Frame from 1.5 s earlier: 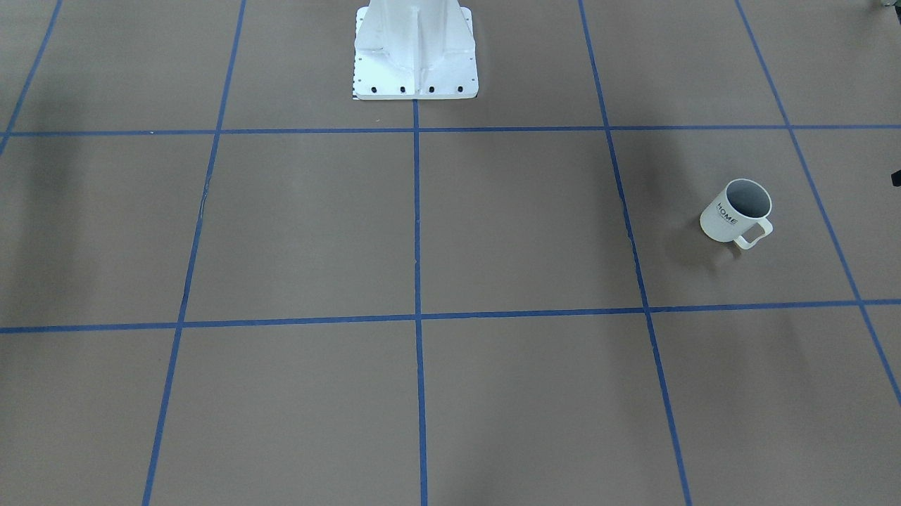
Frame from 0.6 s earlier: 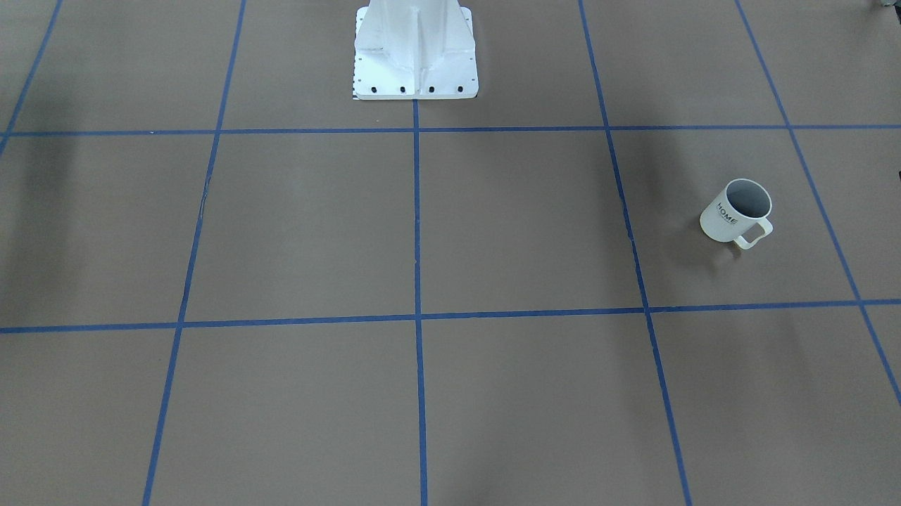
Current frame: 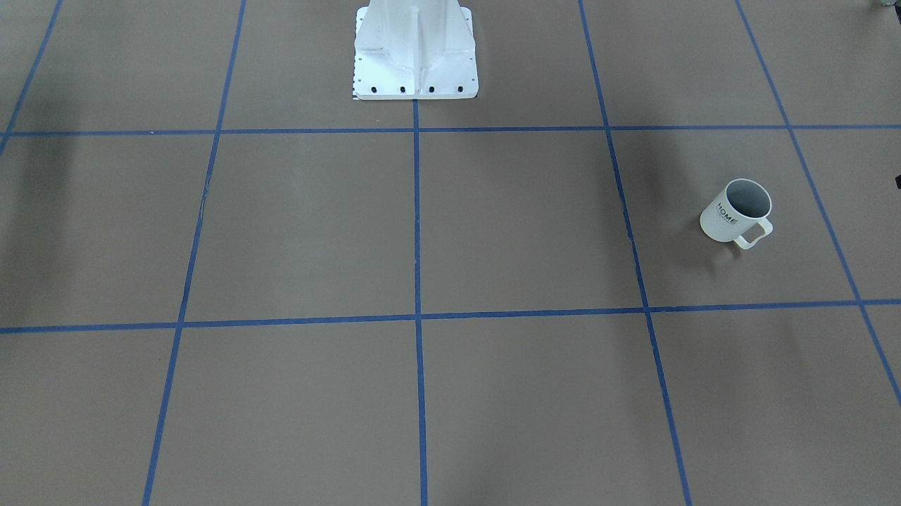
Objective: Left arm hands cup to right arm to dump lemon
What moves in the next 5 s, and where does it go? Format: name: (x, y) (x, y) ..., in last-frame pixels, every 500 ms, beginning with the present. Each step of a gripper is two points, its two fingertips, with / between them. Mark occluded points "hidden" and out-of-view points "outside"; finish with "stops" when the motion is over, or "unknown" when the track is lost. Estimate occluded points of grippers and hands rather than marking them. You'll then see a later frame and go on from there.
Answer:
white mug: (736, 214) (736, 214) (736, 214) (736, 214) (736, 214) (736, 214) (736, 214) (719, 206) (665, 210) (601, 217) (541, 230)
robot's left gripper: outside (878, 215)/(829, 206) (836, 217)/(789, 215) (800, 208)/(754, 204) (803, 191)/(757, 188) (796, 203)/(750, 201) (784, 209)/(751, 208) (750, 203)/(749, 203) (712, 203)/(710, 204) (639, 210)/(637, 210) (561, 217)/(559, 218)
robot's right gripper: outside outside outside outside outside outside outside outside outside outside (65, 256)/(3, 287)

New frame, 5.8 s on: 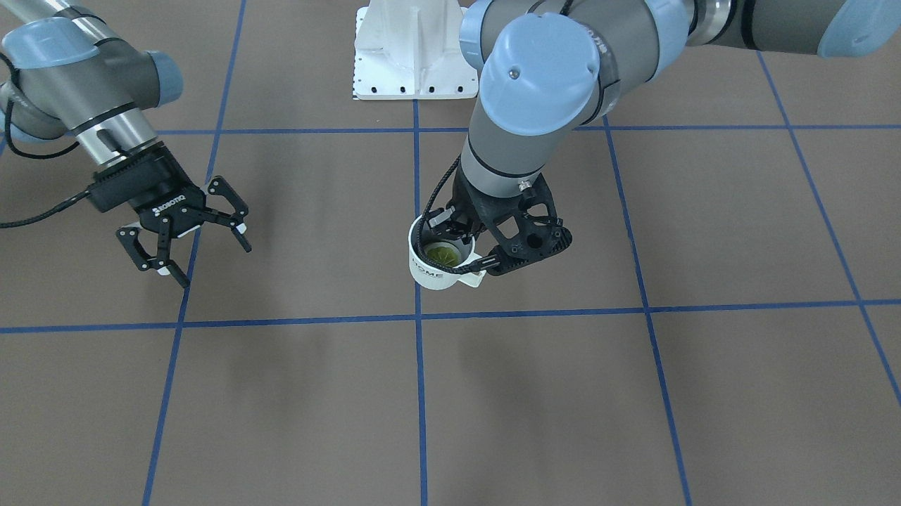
white mug: (443, 254) (414, 262) (400, 260) (389, 256) (379, 251) (372, 242) (366, 234) (360, 227) (356, 220) stops
yellow-green lemon: (443, 257) (414, 264) (399, 261) (387, 257) (377, 252) (372, 244) (366, 237) (361, 230) (357, 223) stops
robot's left gripper: (471, 238)/(469, 238) (443, 242)/(440, 243) (423, 242)/(421, 243) (412, 237)/(410, 238) (402, 230)/(400, 231) (395, 225)/(393, 226) (389, 218)/(387, 219) (384, 211)/(382, 211) (379, 203)/(376, 204) stops
robot's right gripper: (240, 254)/(182, 286) (307, 235)/(251, 266) (353, 216)/(299, 244) (374, 205)/(320, 230) (379, 208)/(324, 231) (382, 207)/(326, 229) (380, 211)/(324, 231) stops

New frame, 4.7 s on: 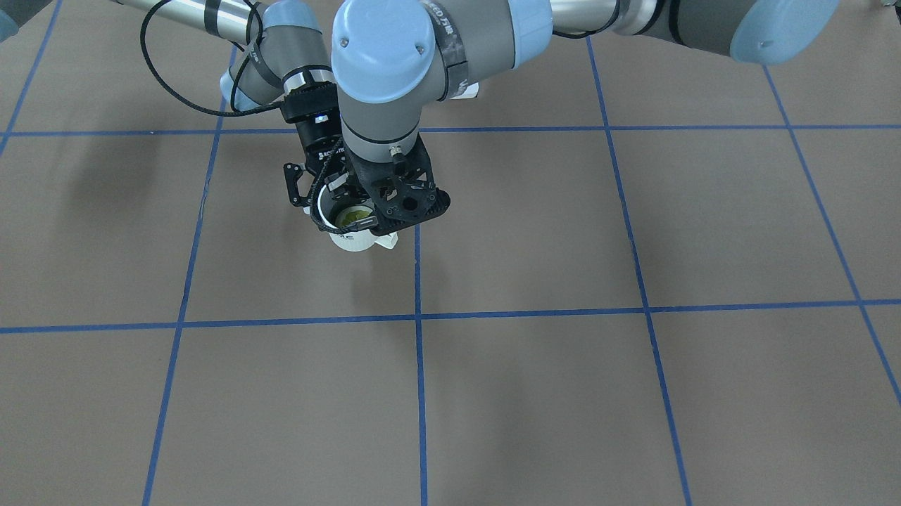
white mug: (355, 218) (355, 218) (355, 218) (308, 218) (216, 219) (110, 221) (46, 222) hidden hidden hidden hidden
robot's left gripper: (377, 202)/(375, 202) (376, 200)/(374, 201) (387, 191)/(361, 199) (432, 171)/(364, 186) (491, 191)/(424, 208) (509, 215)/(443, 233) (509, 221)/(444, 240) (510, 224)/(445, 244) (517, 242)/(452, 262) stops
robot's right gripper: (380, 214)/(323, 231) (378, 216)/(323, 232) (377, 218)/(326, 232) (376, 215)/(325, 230) (290, 228)/(231, 240) (141, 234)/(81, 239) (32, 233)/outside outside outside outside outside

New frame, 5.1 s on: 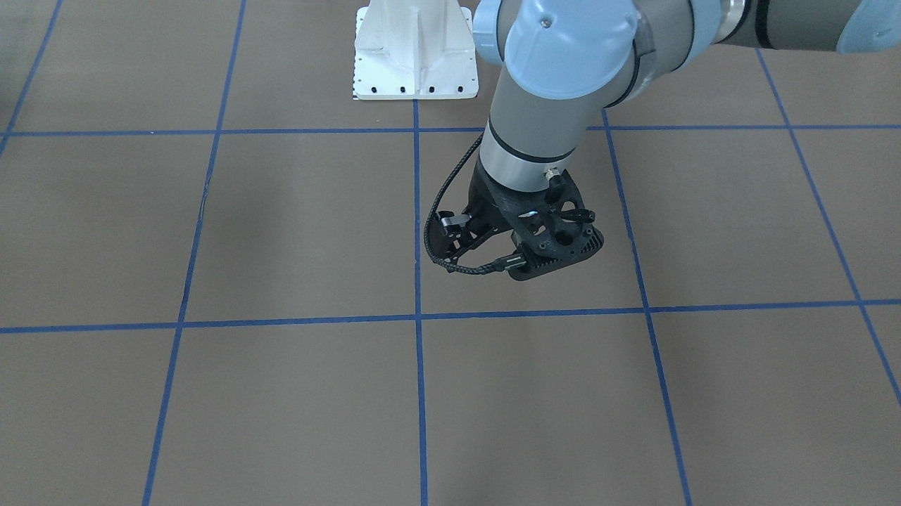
robot's left gripper: (517, 245)/(452, 265) (517, 245)/(452, 265) (519, 246)/(454, 266) (521, 246)/(456, 266) (531, 249)/(464, 270) (541, 253)/(474, 274) (546, 250)/(478, 272) (547, 243)/(479, 265) (548, 242)/(479, 265) stops

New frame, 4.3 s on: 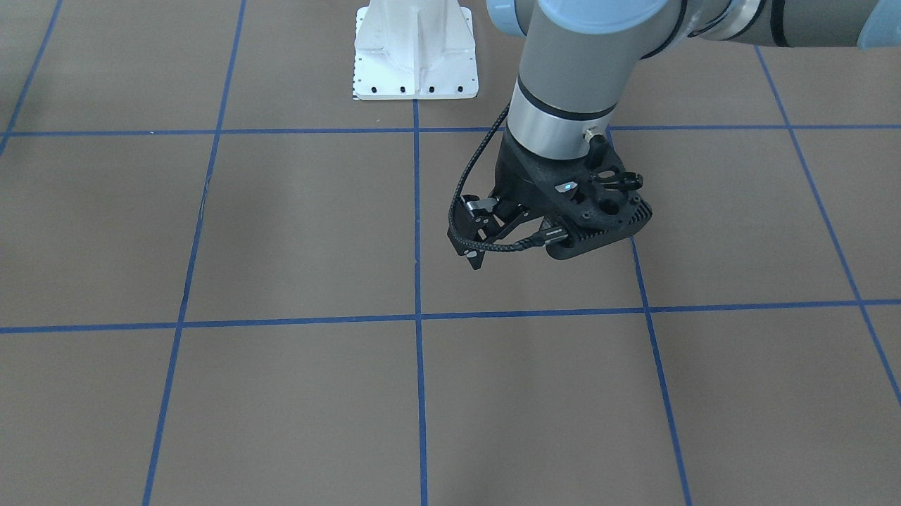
white mug: hidden hidden hidden hidden hidden hidden hidden hidden (234, 301) (277, 281) (320, 262)
robot's left gripper: (548, 238)/(480, 261) (549, 235)/(480, 258) (549, 235)/(480, 258) (548, 234)/(480, 257) (546, 233)/(478, 255) (543, 233)/(476, 255) (531, 230)/(464, 251) (521, 235)/(453, 255) (493, 251)/(422, 272) (437, 239)/(365, 260) (405, 209)/(337, 231)
robot's right gripper: outside outside outside outside outside outside outside (164, 314)/(128, 324) (273, 304)/(221, 315) (336, 282)/(282, 291) (354, 268)/(299, 276)

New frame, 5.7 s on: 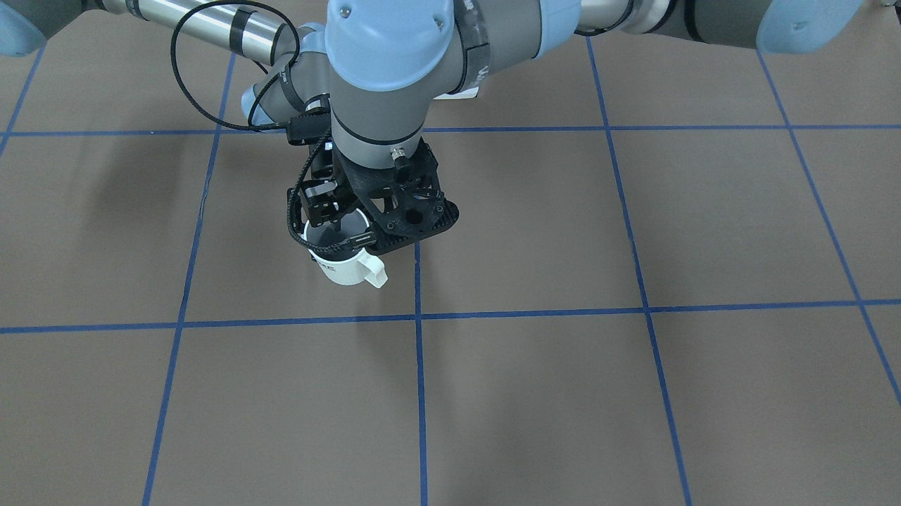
white mug: (345, 250) (350, 247) (354, 244) (354, 243) (355, 243) (355, 242) (357, 245) (359, 247) (416, 250) (526, 254) (636, 257)
robot's left gripper: (396, 203)/(333, 223) (392, 208)/(346, 225) (391, 208)/(352, 223) (388, 207)/(353, 220) (388, 210)/(357, 222) (384, 213)/(367, 219) (379, 213)/(377, 214) (379, 215)/(377, 215) (400, 230)/(398, 231) (506, 251)/(504, 252) (657, 250)/(655, 251)
robot's right gripper: (371, 255)/(316, 262) (378, 251)/(323, 257) (380, 249)/(324, 254) (380, 249)/(325, 254) (380, 248)/(325, 253) (381, 246)/(325, 252) (387, 240)/(325, 247) (389, 236)/(329, 243) (390, 228)/(329, 237) (378, 242)/(316, 254) (278, 304)/(212, 319)

